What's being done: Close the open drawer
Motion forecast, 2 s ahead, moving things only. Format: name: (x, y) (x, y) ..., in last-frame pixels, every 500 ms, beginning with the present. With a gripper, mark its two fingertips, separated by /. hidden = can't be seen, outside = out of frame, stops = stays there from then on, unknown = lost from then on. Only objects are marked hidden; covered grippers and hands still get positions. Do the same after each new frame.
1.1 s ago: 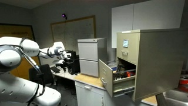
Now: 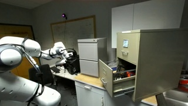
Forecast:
gripper: (75, 70)/(69, 71) (80, 69)/(76, 71) (88, 70)/(87, 71) (97, 66)/(97, 66) (102, 71)/(102, 71)

